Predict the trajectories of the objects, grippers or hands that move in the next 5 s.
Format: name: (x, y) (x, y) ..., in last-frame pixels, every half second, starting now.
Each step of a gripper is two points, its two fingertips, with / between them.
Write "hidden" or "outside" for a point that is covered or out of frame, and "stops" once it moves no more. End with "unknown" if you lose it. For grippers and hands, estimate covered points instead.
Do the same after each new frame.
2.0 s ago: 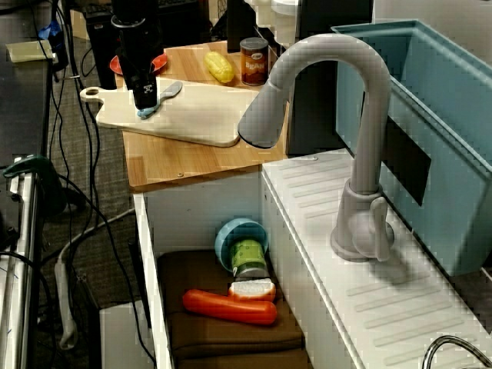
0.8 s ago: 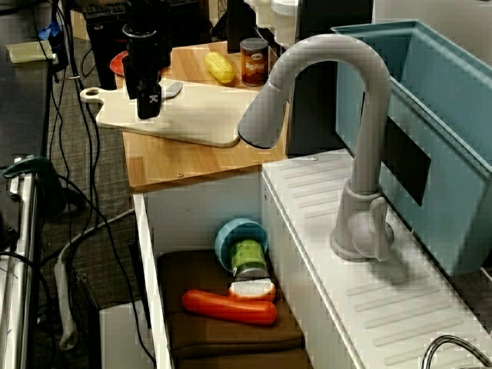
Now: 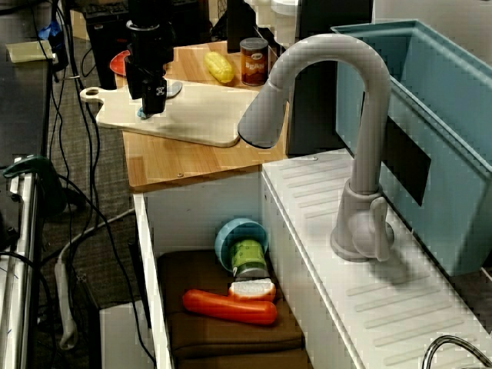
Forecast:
black robot gripper: (155, 113)/(138, 98) (157, 111)/(138, 100) (160, 108)/(138, 100) (159, 109)/(138, 99) (160, 108)/(138, 98) (165, 108)/(140, 99) (168, 111)/(141, 101) (161, 110)/(136, 100) (161, 111)/(136, 101) (166, 112)/(140, 103) (168, 111)/(141, 102)

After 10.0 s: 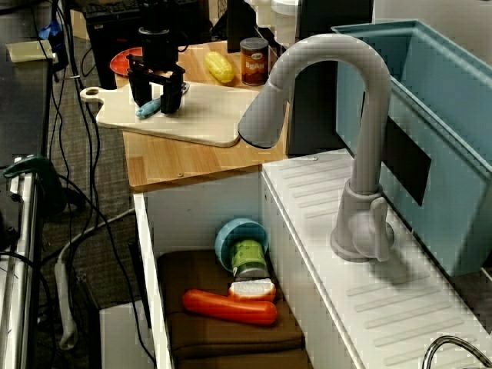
toy knife with blue handle: (162, 100) (165, 101) (165, 101) (160, 101) (163, 101) (168, 101) (171, 108) (173, 120) (179, 132) (187, 149) (189, 163)
black robot gripper: (168, 113)/(144, 105) (163, 112)/(150, 107) (162, 111)/(151, 108) (156, 111)/(145, 106) (159, 110)/(148, 106) (164, 110)/(152, 105) (165, 118)/(154, 112) (167, 130)/(156, 123) (172, 141)/(161, 134) (177, 161)/(167, 152) (177, 174)/(170, 164)

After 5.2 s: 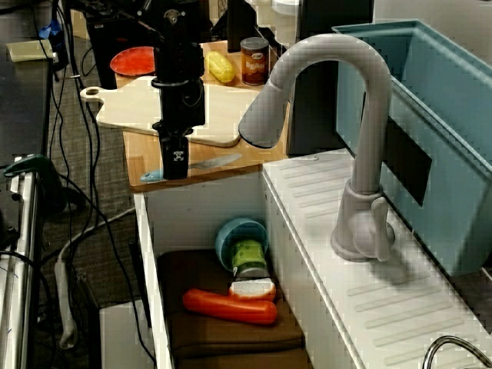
toy knife with blue handle: (190, 168) (185, 177) (194, 224) (208, 271) stops
black robot gripper: (176, 178)/(171, 168) (170, 180)/(165, 167) (170, 180)/(165, 157) (164, 169)/(161, 145) (151, 138)/(158, 115) (144, 122)/(154, 101) (144, 106)/(162, 85) (151, 98)/(175, 79) (157, 94)/(182, 75) (159, 95)/(182, 75) (158, 91)/(179, 71)

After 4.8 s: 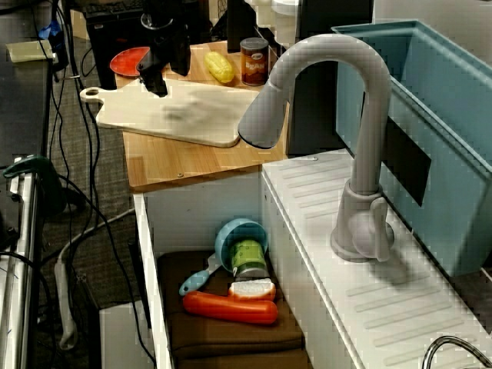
black robot gripper: (161, 96)/(182, 75) (155, 87)/(175, 67) (155, 87)/(173, 68) (157, 89)/(174, 67) (160, 87)/(177, 67) (164, 86)/(179, 66) (169, 85)/(181, 65) (173, 81)/(182, 65) (176, 77)/(181, 68) (176, 78)/(181, 71) (177, 80)/(181, 73)

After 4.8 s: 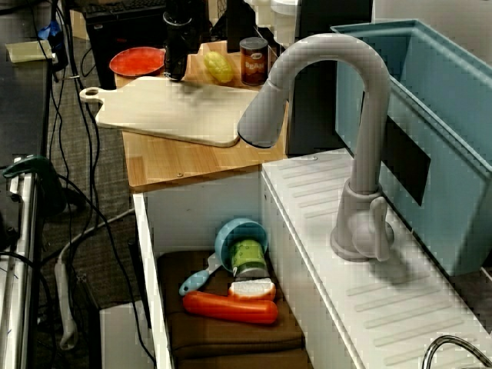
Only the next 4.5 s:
cream cutting board: (178, 111) (178, 111) (178, 111) (178, 111) (178, 112) (178, 114) (178, 116) (178, 117) (178, 120) (178, 123)
black robot gripper: (176, 81)/(181, 73) (179, 79)/(183, 72) (179, 80)/(183, 73) (180, 81)/(184, 73) (179, 81)/(183, 74) (178, 83)/(183, 76) (178, 85)/(183, 78) (180, 86)/(186, 78) (180, 89)/(185, 81) (179, 92)/(184, 85)

